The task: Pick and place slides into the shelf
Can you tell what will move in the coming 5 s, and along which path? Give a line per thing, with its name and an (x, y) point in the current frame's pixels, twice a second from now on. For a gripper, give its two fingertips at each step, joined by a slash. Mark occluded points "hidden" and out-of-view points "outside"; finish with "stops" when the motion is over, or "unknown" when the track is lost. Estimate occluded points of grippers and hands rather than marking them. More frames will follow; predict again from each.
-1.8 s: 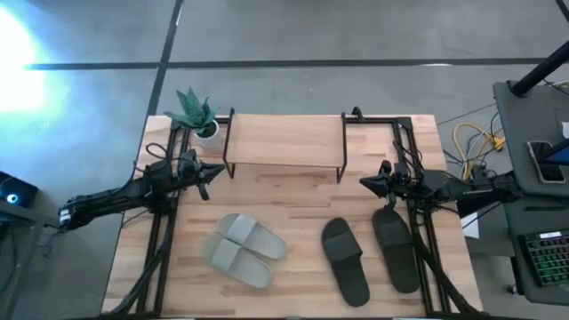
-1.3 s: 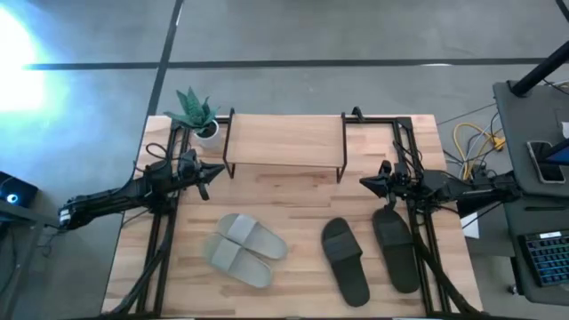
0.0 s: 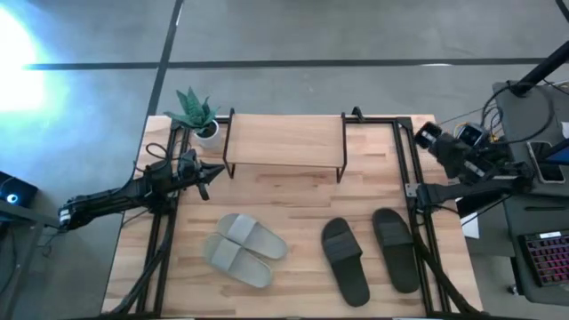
black slide sandal: (345, 261) (345, 261) (345, 261) (345, 261) (345, 261) (345, 261) (345, 261) (340, 254) (334, 245) (321, 219) (304, 182)
robot's right gripper: (434, 138)/(434, 138) (353, 160)/(353, 160) (304, 196)/(303, 191) (343, 208)/(344, 202) (357, 243)/(356, 238) (357, 265)/(356, 253) (349, 262)/(350, 249) (342, 256)/(343, 243) (330, 233)/(330, 228) (315, 219)/(315, 219) (292, 170)/(292, 170)

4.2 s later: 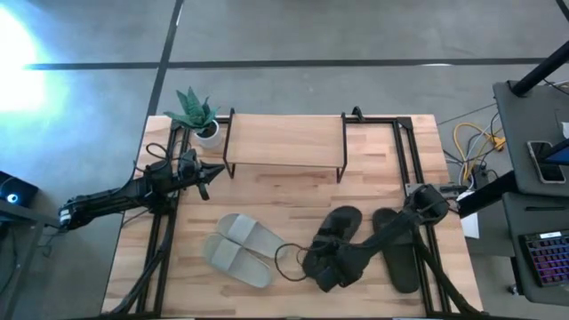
black slide sandal: (332, 241) (314, 204) (297, 167) (279, 131) stops
robot's right gripper: (328, 227)/(328, 227) (304, 203)/(304, 203) (279, 157)/(279, 156) (271, 117)/(271, 117) (272, 125)/(272, 125) (274, 116)/(273, 115) (277, 121)/(277, 119) (276, 134)/(275, 124) (306, 163)/(312, 153) (349, 211)/(350, 200) (379, 230)/(378, 220)

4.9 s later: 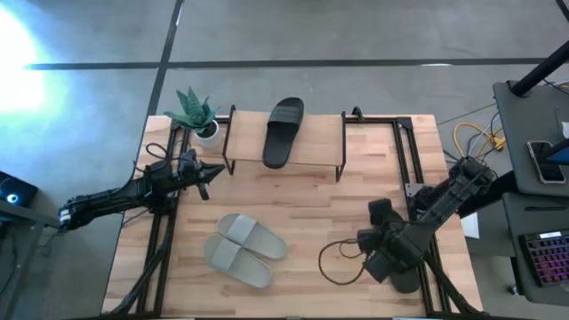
black slide sandal: (283, 132) (283, 132) (283, 132) (283, 132) (283, 132) (283, 132) (282, 132) (282, 132) (278, 133) (269, 136) (269, 136)
black slide sandal: (396, 250) (396, 250) (396, 250) (394, 246) (389, 239) (366, 240) (346, 208) (329, 166) (311, 133) (299, 133) (299, 132)
robot's right gripper: (375, 229)/(373, 219) (397, 247)/(397, 236) (398, 250)/(398, 240) (394, 240)/(395, 230) (386, 228)/(388, 223) (369, 221)/(370, 221) (332, 160)/(333, 160) (314, 116)/(314, 116) (301, 119)/(301, 119) (297, 114)/(297, 113) (301, 121)/(302, 116)

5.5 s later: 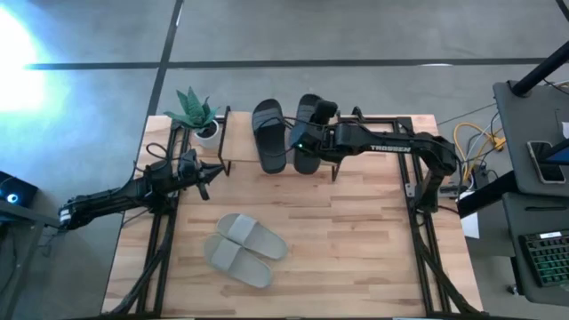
robot's right gripper: (310, 122)/(312, 117) (306, 120)/(308, 116) (295, 129)/(295, 124) (289, 130)/(288, 125) (286, 135)/(285, 131) (296, 138)/(296, 132) (307, 131)/(309, 126) (306, 134)/(307, 123) (307, 119)/(308, 112) (300, 123)/(300, 123) (300, 123)/(300, 122)

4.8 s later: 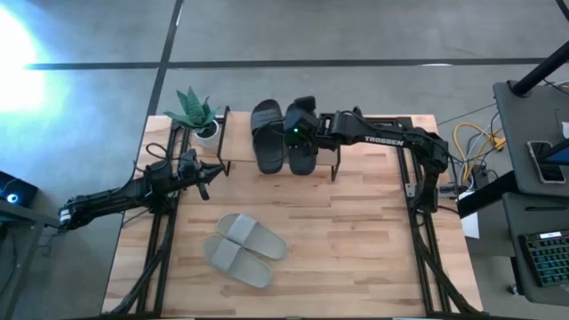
robot's left gripper: (224, 167)/(224, 167) (224, 167)/(224, 167) (224, 167)/(224, 167) (224, 167)/(224, 167) (224, 167)/(224, 167) (224, 167)/(224, 167) (224, 167)/(224, 167) (224, 167)/(224, 167) (224, 167)/(224, 167) (220, 159)/(220, 159) (190, 133)/(190, 133)
robot's right gripper: (298, 122)/(298, 122) (303, 129)/(303, 124) (303, 133)/(303, 125) (307, 166)/(310, 160) (305, 186)/(305, 185) (299, 183)/(299, 183) (297, 173)/(297, 172) (288, 188)/(289, 188) (276, 161)/(276, 161) (279, 164)/(279, 164) (295, 156)/(295, 156)

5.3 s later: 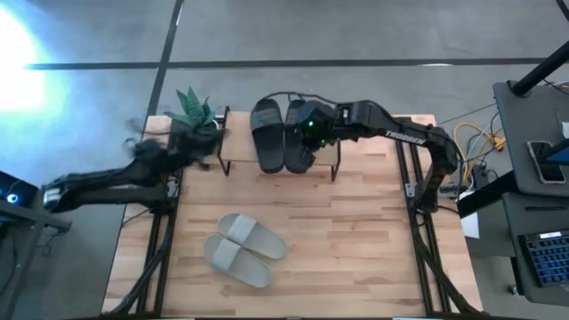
light grey slide sandal: (252, 236) (252, 236) (252, 236) (252, 236) (252, 236) (252, 236) (252, 236) (252, 236) (261, 231) (275, 223) (287, 216)
robot's left gripper: (232, 131)/(232, 131) (239, 121)/(239, 121) (249, 130)/(249, 130) (244, 120)/(244, 120) (228, 155)/(228, 155) (231, 192)/(231, 192) (217, 228)/(217, 228) (207, 237)/(207, 237) stops
robot's right gripper: (301, 141)/(301, 141) (318, 123)/(319, 123) (322, 116)/(322, 116) (323, 120)/(323, 120) (323, 166)/(323, 166) (318, 202)/(318, 202) (290, 225)/(292, 226) (253, 235)/(261, 237) (241, 229)/(248, 232) (269, 219)/(269, 219) (283, 207)/(284, 207)

